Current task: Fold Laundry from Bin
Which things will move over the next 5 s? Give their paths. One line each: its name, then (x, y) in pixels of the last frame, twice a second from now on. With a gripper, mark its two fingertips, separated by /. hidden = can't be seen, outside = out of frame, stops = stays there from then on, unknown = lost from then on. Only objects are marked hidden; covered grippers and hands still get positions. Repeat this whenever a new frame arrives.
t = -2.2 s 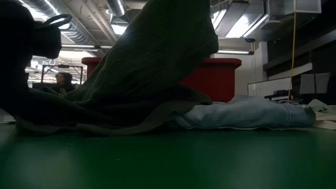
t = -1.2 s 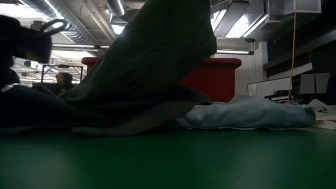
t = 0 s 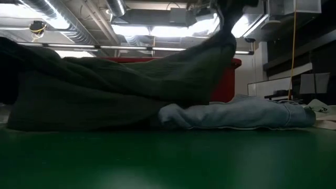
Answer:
dark green button-up shirt: (113, 89) (110, 97) (110, 101) (110, 101) (110, 101) (108, 101) (103, 101) (105, 103) stops
right gripper: (224, 35)/(228, 35) (224, 46)/(228, 46) (224, 45)/(228, 46) (223, 45)/(227, 45) (223, 45)/(227, 45) (220, 44)/(224, 45) (211, 43)/(215, 44) (219, 51)/(224, 54) (212, 54)/(223, 56) (205, 64)/(219, 73) (201, 74)/(217, 83)

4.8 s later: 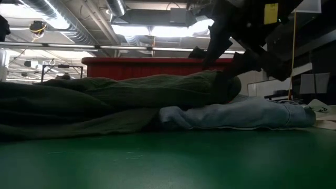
dark green button-up shirt: (105, 103) (105, 103) (105, 103) (108, 100) (118, 81) (134, 63) (158, 99) (168, 120) (168, 121) stops
right gripper: (203, 70)/(216, 80) (198, 80)/(217, 88) (199, 80)/(213, 89) (185, 57)/(190, 59) outside outside outside outside outside outside (204, 47)/(217, 47)

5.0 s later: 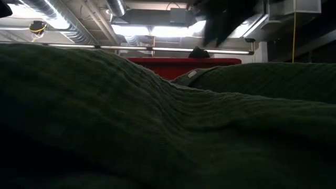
dark green button-up shirt: (168, 123) (168, 123) (168, 123) (168, 123) (169, 118) (171, 113) (171, 111) stops
left gripper: (12, 14)/(7, 16) (12, 14)/(7, 16) (11, 13)/(6, 15) (11, 13)/(6, 15) (35, 28)/(30, 30) (61, 41)/(57, 43) (98, 43)/(94, 45) (131, 47)/(127, 49) (149, 63)/(144, 67) (152, 73)/(145, 77) (148, 78)/(144, 80)
right gripper: (204, 47)/(217, 47) (162, 70)/(168, 71) (165, 82)/(173, 86) (168, 84)/(172, 86) (193, 39)/(197, 40) (213, 3)/(217, 4) outside outside outside outside outside

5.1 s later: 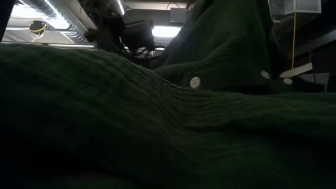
dark green button-up shirt: (171, 110) (169, 103) (162, 97) (158, 97) (159, 101) (160, 105) (160, 109) (160, 114) (160, 115) (160, 115) (160, 119)
left gripper: (147, 79)/(144, 80) (94, 59)/(91, 60) (72, 37)/(69, 38) (76, 32)/(72, 33) (83, 39)/(79, 40) (87, 44)/(83, 44) outside outside outside outside outside
right gripper: outside outside (223, 26)/(227, 27) (227, 33)/(231, 33) (232, 43)/(237, 44) (238, 49)/(244, 49) (244, 49)/(253, 46) (251, 48)/(262, 44) (249, 24)/(269, 17) outside outside

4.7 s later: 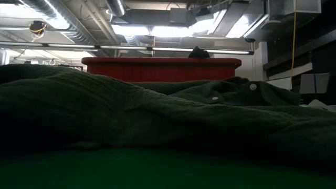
dark green button-up shirt: (160, 115) (160, 122) (160, 129) (162, 134) stops
right gripper: outside outside (331, 123)/(335, 125) (332, 129)/(335, 131) (333, 132)/(335, 134) (333, 132)/(335, 134) (333, 132)/(335, 134) (333, 132)/(335, 134) (333, 132)/(335, 134) (332, 124)/(335, 126) (296, 88)/(321, 87)

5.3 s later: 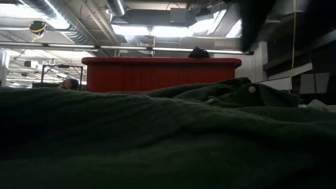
dark green button-up shirt: (164, 135) (155, 127) (142, 110) (143, 109) (144, 108) (148, 100) (150, 94) (155, 75) (148, 58) (147, 49) (147, 55)

